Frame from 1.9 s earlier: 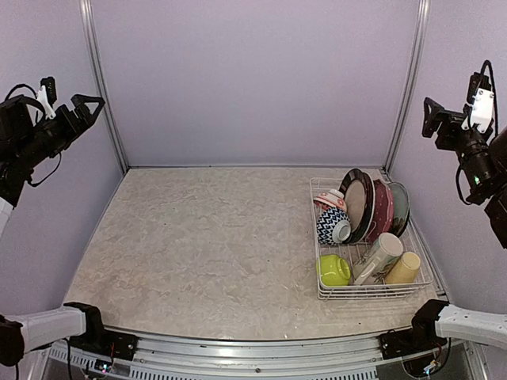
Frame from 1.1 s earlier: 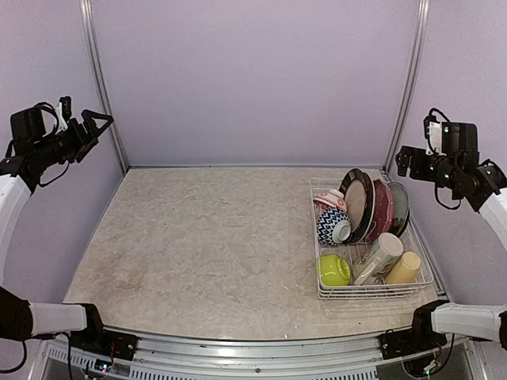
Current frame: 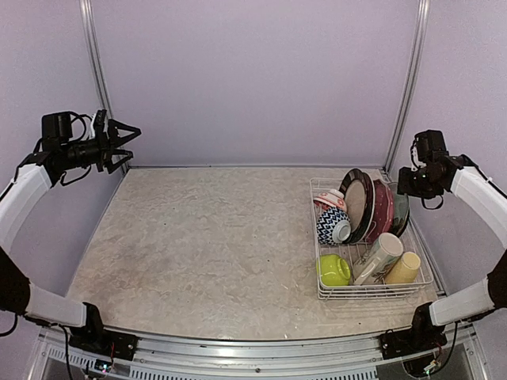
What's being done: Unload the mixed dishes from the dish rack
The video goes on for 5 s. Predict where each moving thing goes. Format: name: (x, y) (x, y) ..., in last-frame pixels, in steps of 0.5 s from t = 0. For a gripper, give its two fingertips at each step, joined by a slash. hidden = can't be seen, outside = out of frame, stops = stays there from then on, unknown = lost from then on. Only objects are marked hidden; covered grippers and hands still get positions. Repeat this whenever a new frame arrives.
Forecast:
mint green flower plate: (397, 209) (397, 209) (395, 209) (398, 206) (409, 195) (415, 177) (388, 143) (322, 159) (256, 176) (240, 168) (230, 177)
robot's left gripper: (132, 153)/(140, 132) (137, 156)/(144, 135) (141, 159)/(147, 137) (142, 161)/(149, 139) (146, 165)/(152, 141) (153, 167)/(160, 142) (179, 172)/(181, 148) (203, 185)/(205, 161) (205, 189)/(208, 169) (205, 190)/(207, 173) (206, 186)/(207, 180)
robot's right gripper: (399, 186)/(415, 189) (398, 200)/(405, 202) (400, 201)/(404, 201) (404, 198)/(407, 198) (420, 184)/(423, 185) (436, 168)/(439, 169) (410, 136)/(412, 137) (308, 155)/(310, 156) (267, 171)/(268, 172) (262, 160)/(263, 162) (251, 170)/(252, 171)

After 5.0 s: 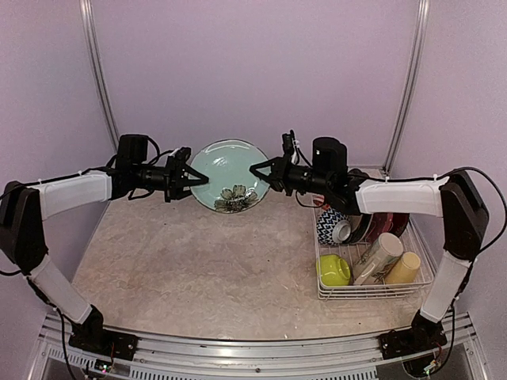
mint green flower plate: (231, 177) (221, 179) (203, 182) (186, 184) (180, 190) stops
robot's left gripper: (206, 186)/(207, 180) (202, 186)/(203, 183) (191, 186)/(191, 185) (168, 193)/(169, 191) (165, 203)/(165, 201) (165, 194)/(165, 193) (161, 205)/(169, 185) (136, 200)/(148, 176) (163, 165)/(181, 143) (170, 164)/(191, 147) (169, 161)/(191, 144)
robot's right gripper: (251, 169)/(252, 171) (247, 175)/(248, 177) (252, 164)/(270, 177) (286, 171)/(317, 174) (320, 160)/(353, 159) (321, 161)/(354, 160) (319, 164)/(352, 162) (331, 169)/(366, 166) (355, 180)/(373, 180) (356, 185)/(368, 185) (360, 187)/(367, 186)

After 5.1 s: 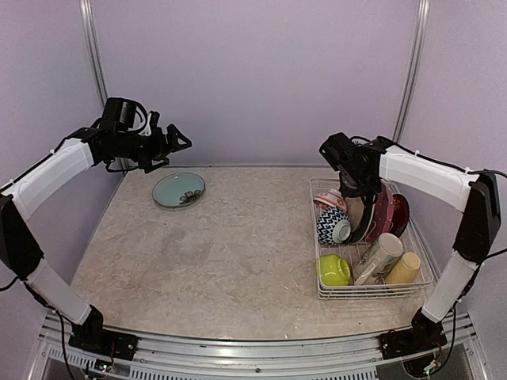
cream plate with dark striped rim: (356, 206) (355, 205) (354, 205) (354, 206) (354, 207) (355, 207) (358, 184) (362, 166) (347, 157) (294, 160) (266, 160)
blue zigzag bowl: (334, 226) (334, 226) (334, 226) (333, 227) (333, 229) (333, 231) (339, 243) (340, 250) stops
robot's left gripper: (169, 161)/(191, 144) (170, 161)/(191, 144) (171, 161)/(192, 144) (172, 163)/(193, 147) (172, 163)/(193, 147) (174, 165)/(195, 148) (178, 168)/(199, 152) (180, 170)/(201, 154) (207, 165)/(219, 146) (228, 180)/(234, 158) (230, 179)/(232, 166)
robot's right gripper: (361, 187)/(367, 186) (360, 187)/(363, 187) (359, 187)/(361, 186) (359, 185)/(360, 185) (359, 186)/(361, 186) (367, 189)/(368, 189) (368, 160)/(369, 160) (371, 149)/(373, 149) (378, 137)/(379, 137) (319, 148)/(319, 148) (293, 150)/(293, 151)

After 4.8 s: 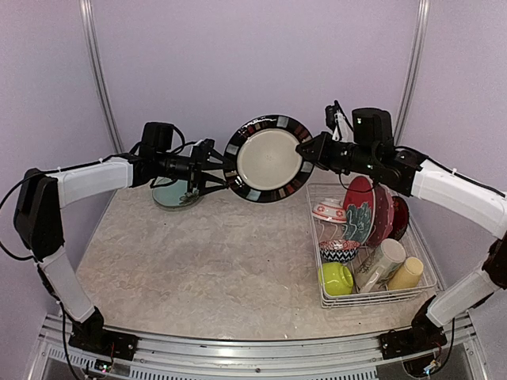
cream plate with dark striped rim: (269, 158) (260, 162) (219, 166) (190, 174) (180, 182) (177, 186) stops
robot's left gripper: (229, 184)/(233, 165) (230, 173)/(230, 172) (200, 176)/(200, 175) (162, 183)/(163, 182) (163, 193)/(163, 192) (158, 194)/(159, 190) (150, 201)/(158, 187) (139, 197)/(155, 177) (144, 151)/(161, 130) stops
robot's right gripper: (299, 148)/(299, 148) (289, 154)/(290, 154) (287, 144)/(307, 160) (313, 142)/(338, 155) (323, 144)/(349, 154) (324, 146)/(350, 156) (327, 154)/(355, 163) (348, 164)/(381, 169) (358, 189)/(385, 189) (365, 199)/(377, 199) (368, 198)/(371, 198)

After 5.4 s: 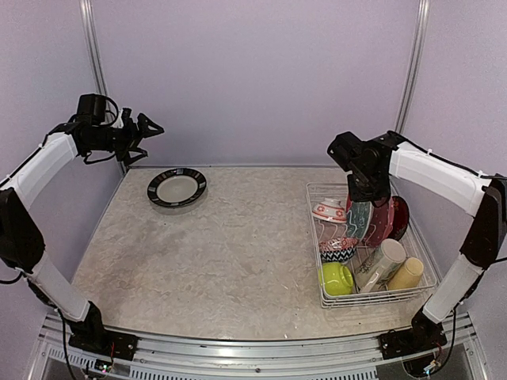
red plate with teal flower: (359, 207) (370, 195) (364, 179) (324, 171) (281, 176) (268, 180) (261, 185) (222, 185) (183, 185) (175, 182) (176, 184)
robot's left gripper: (147, 152)/(162, 131) (151, 155)/(167, 134) (160, 158)/(176, 137) (209, 174)/(215, 149) (235, 195)/(238, 174) (239, 191)/(239, 188) (233, 196)/(234, 195) (184, 191)/(184, 190) (157, 189)/(158, 188) (158, 190)/(158, 189) (153, 196)/(160, 184)
robot's right gripper: (370, 193)/(373, 193) (378, 177)/(380, 177) (384, 162)/(386, 162) (347, 159)/(349, 159) (301, 169)/(302, 170) (292, 173)/(293, 175) (288, 166)/(297, 178) (298, 158)/(316, 173) (333, 149)/(358, 162) (349, 148)/(375, 161) (347, 152)/(373, 164)

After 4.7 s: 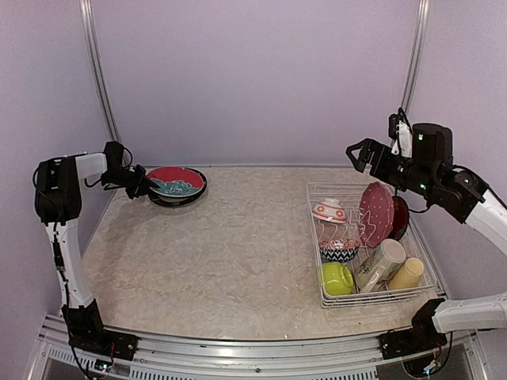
pink polka dot plate: (376, 215) (376, 215) (376, 215) (376, 215) (376, 215) (375, 214) (378, 210) (384, 202) (389, 186) (361, 174) (300, 175)
robot's left gripper: (157, 191)/(159, 187) (147, 199)/(159, 183) (143, 195)/(159, 178) (149, 152)/(166, 134) (164, 159)/(182, 142) (167, 161)/(185, 144) (169, 163)/(187, 146) (173, 164)/(190, 146) (177, 164)/(194, 146) (194, 165)/(205, 144) (223, 182)/(228, 158)
robot's right gripper: (348, 150)/(375, 162) (346, 153)/(373, 165) (346, 162)/(374, 172) (373, 191)/(404, 192) (381, 201)/(400, 201) (379, 206)/(388, 205) (379, 203)/(386, 202) (386, 196)/(392, 196) (396, 170)/(403, 171) (384, 163)/(391, 164) (314, 172)/(317, 175)

